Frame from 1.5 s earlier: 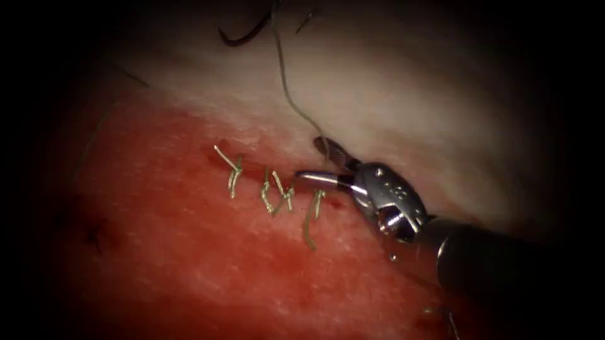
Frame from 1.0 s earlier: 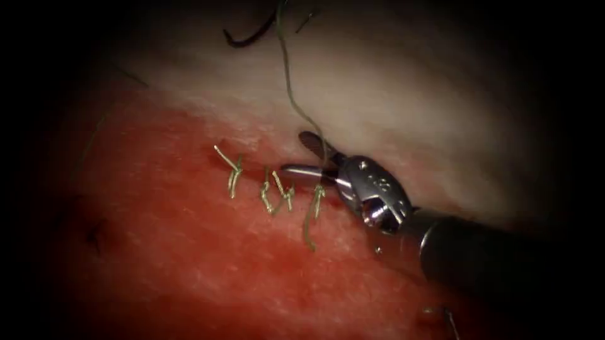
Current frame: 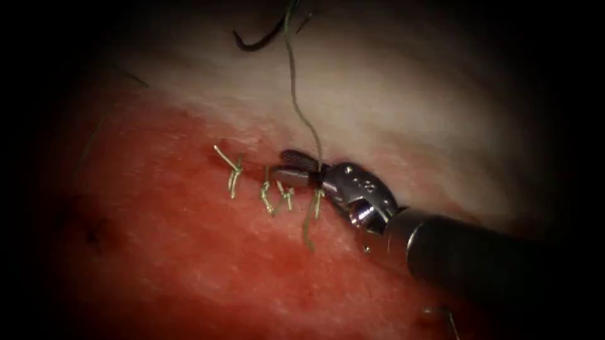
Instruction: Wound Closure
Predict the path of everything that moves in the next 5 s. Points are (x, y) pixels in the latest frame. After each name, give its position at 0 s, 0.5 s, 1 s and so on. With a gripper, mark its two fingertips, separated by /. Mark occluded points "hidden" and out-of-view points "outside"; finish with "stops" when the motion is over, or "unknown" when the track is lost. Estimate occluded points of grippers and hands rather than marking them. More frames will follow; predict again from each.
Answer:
curved suture needle: (260, 42) (249, 39) (237, 36) (239, 39) (247, 43) (253, 45) (252, 41) (256, 37) (264, 34) stops
long green suture thread: (293, 93) (285, 93) (278, 93) (278, 93) (281, 94) (283, 95) (284, 95) (289, 94) (297, 94) stops
right gripper: (281, 154)/(271, 171) (302, 153)/(292, 181) (323, 151)/(313, 192) (319, 149)/(306, 191) (285, 134)/(274, 175) (271, 155)/(268, 162) (301, 147)/(295, 177) (341, 143)/(331, 185) (375, 141)/(361, 183) (321, 133)/(306, 177) (284, 141)/(274, 183)

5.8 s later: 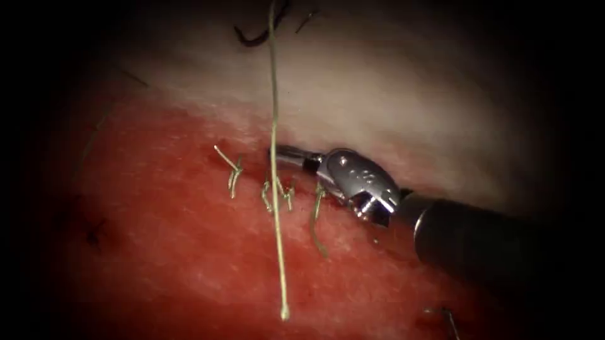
curved suture needle: (261, 35) (203, 94) (183, 144) (196, 151) stops
long green suture thread: (274, 159) (182, 189) (175, 209) (249, 228) stops
short green suture tail: (314, 236) (314, 236) (314, 236) (314, 236) (314, 236) (314, 238) (315, 221) (317, 217) (320, 224) (323, 227) (326, 229)
left gripper: outside (277, 28)/(276, 41) (205, 86)/(194, 129) (204, 133)/(187, 207) (311, 229)/(306, 284) (334, 245)/(333, 270) (333, 222)/(333, 230) (337, 213)/(336, 221) (344, 222)/(343, 230) (348, 225)/(347, 234) (352, 228)/(351, 236)
right gripper: (271, 147)/(268, 155) (339, 152)/(331, 198) (354, 171)/(346, 216) (359, 175)/(352, 219) (366, 173)/(358, 217) (366, 172)/(358, 217) (357, 176)/(348, 222) (326, 173)/(320, 220) (301, 172)/(300, 218) (290, 174)/(292, 220) (281, 176)/(286, 221)

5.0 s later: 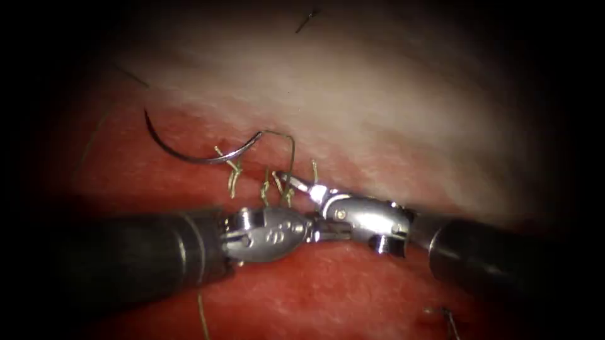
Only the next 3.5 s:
short green suture tail: (326, 229) (309, 232) (261, 217) (166, 176) (129, 171) (126, 166) stops
left gripper: (352, 228)/(351, 236) (332, 232)/(332, 242) (283, 218)/(283, 228) (188, 176)/(188, 184) (139, 172)/(135, 203) outside (191, 116)/(189, 180) (201, 126)/(198, 190)
right gripper: (281, 176)/(286, 221) (303, 164)/(297, 214) (325, 153)/(311, 205) (346, 142)/(331, 195) (344, 142)/(331, 194) (343, 143)/(331, 195) (358, 143)/(345, 195) (398, 146)/(386, 200)

